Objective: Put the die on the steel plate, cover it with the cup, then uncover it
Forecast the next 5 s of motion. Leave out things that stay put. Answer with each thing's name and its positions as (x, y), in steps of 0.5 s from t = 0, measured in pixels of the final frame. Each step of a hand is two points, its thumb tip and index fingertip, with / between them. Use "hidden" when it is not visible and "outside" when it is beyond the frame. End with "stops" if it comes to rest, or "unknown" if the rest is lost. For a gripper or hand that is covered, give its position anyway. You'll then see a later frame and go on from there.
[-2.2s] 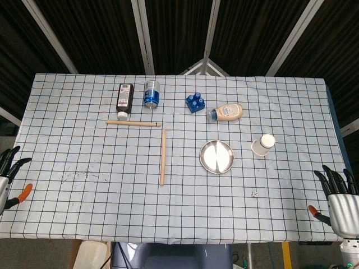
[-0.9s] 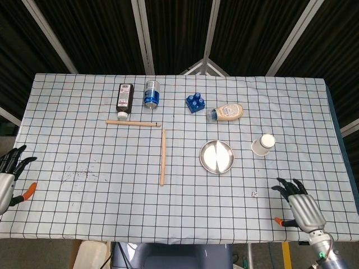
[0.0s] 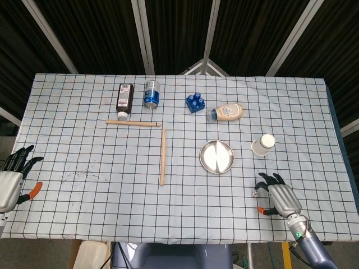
small white die: (255, 194) (255, 194) (255, 194) (255, 194) (255, 194) (255, 194) (255, 195) (255, 194) (252, 193) (241, 183) (225, 162)
right robot hand: (258, 208)/(255, 189) (253, 204)/(250, 189) (253, 202)/(251, 189) (254, 201)/(253, 191) (253, 200)/(253, 191) (254, 198)/(254, 191) (256, 199)/(256, 192) (256, 198)/(255, 191) (253, 197)/(253, 190) (242, 187)/(241, 180) (227, 165)/(226, 158)

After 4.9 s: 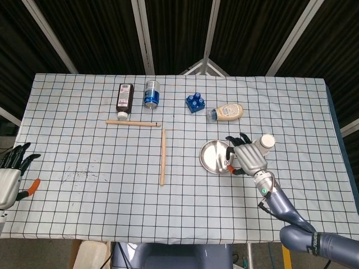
small white die: (227, 163) (219, 158) (216, 158) (211, 159) stops
white paper cup: (263, 145) (263, 145) (263, 145) (263, 145) (263, 145) (263, 145) (263, 145) (263, 145) (262, 144) (255, 146) (235, 151)
right robot hand: (229, 166)/(228, 159) (221, 162)/(220, 155) (219, 162)/(218, 152) (230, 162)/(225, 137) (261, 147)/(258, 116) (269, 150)/(267, 123) (268, 150)/(266, 127) (268, 150)/(267, 132) (266, 149)/(266, 133) (260, 150)/(259, 133) (241, 156)/(239, 138)

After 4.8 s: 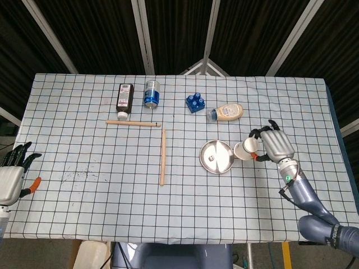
white paper cup: (246, 149) (219, 155) (217, 152) (219, 155) (221, 160) (214, 161) (216, 155) (224, 157) (218, 159) (217, 154) (223, 156)
right robot hand: (252, 154)/(250, 136) (225, 159)/(222, 142) (224, 157)/(220, 140) (225, 160)/(222, 143) (228, 165)/(223, 148) (220, 165)/(215, 149) (221, 159)/(217, 142) (229, 162)/(225, 145) (223, 164)/(219, 147) (224, 159)/(219, 142) (230, 162)/(226, 145)

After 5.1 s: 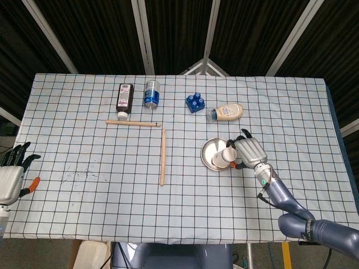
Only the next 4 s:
white paper cup: (224, 157) (213, 163) (216, 155) (233, 147) (247, 139) (255, 142) (259, 142) stops
round steel plate: (218, 154) (218, 164) (215, 162) stops
right robot hand: (232, 163)/(228, 146) (221, 169)/(215, 152) (224, 160)/(219, 143) (241, 153)/(236, 136) (254, 145)/(250, 127) (262, 147)/(260, 130) (268, 151)/(263, 127) (274, 162)/(271, 128) (290, 188)/(294, 151)

